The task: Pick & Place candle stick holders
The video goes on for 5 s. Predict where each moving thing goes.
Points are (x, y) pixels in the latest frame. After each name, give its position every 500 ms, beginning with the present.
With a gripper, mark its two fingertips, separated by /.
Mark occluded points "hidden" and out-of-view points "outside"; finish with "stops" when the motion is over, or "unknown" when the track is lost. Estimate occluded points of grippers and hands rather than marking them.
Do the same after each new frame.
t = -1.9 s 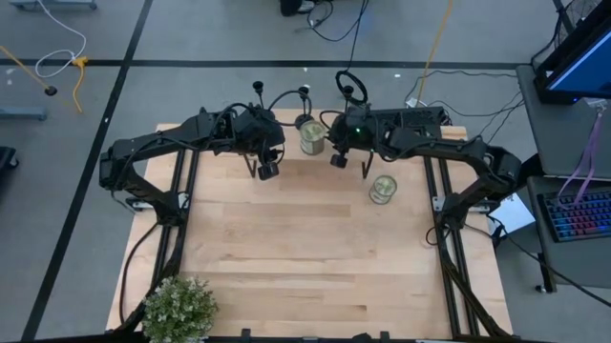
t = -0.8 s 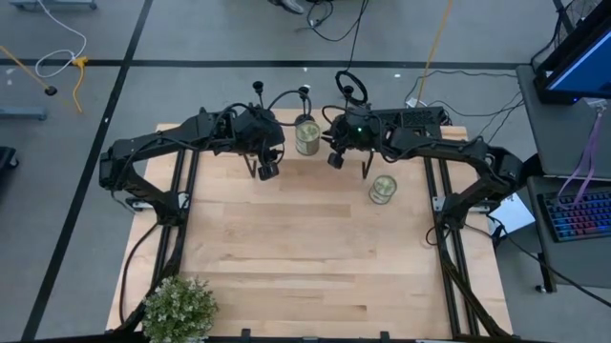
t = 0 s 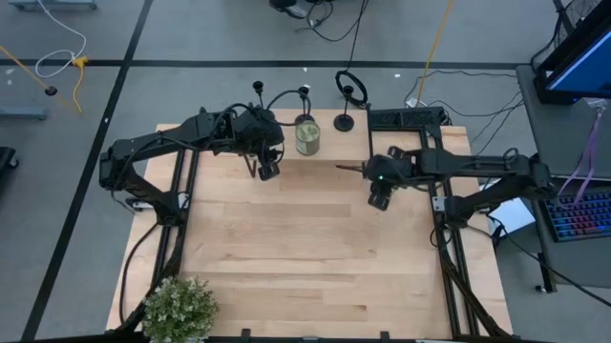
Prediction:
glass candle jar: hidden hidden hidden (366, 195) (338, 185) (344, 143) (347, 140) (352, 139) stops
robot's left gripper: (279, 143)/(282, 151) (281, 145)/(283, 153) (281, 145)/(283, 154) (281, 145)/(283, 154) (281, 145)/(283, 154) (282, 144)/(284, 153) (282, 144)/(284, 153) (282, 144)/(284, 153) (275, 145)/(277, 154) (237, 142)/(240, 151) (228, 160)/(229, 164)
robot's right gripper: (371, 183)/(374, 175) (377, 195)/(382, 187) (379, 192)/(379, 191) (371, 199)/(371, 199) (342, 203)/(342, 203) (348, 139)/(348, 139) (350, 144)/(350, 144) (350, 139)/(351, 138) (350, 133)/(351, 128) (371, 153)/(372, 148) (382, 180)/(382, 175)

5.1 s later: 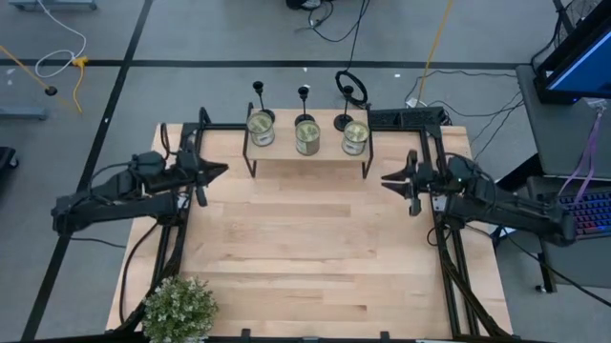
robot's left gripper: (229, 164)/(230, 166) (233, 171)/(233, 171) (238, 173)/(238, 174) (241, 178)/(241, 179) (243, 184)/(243, 184) stops

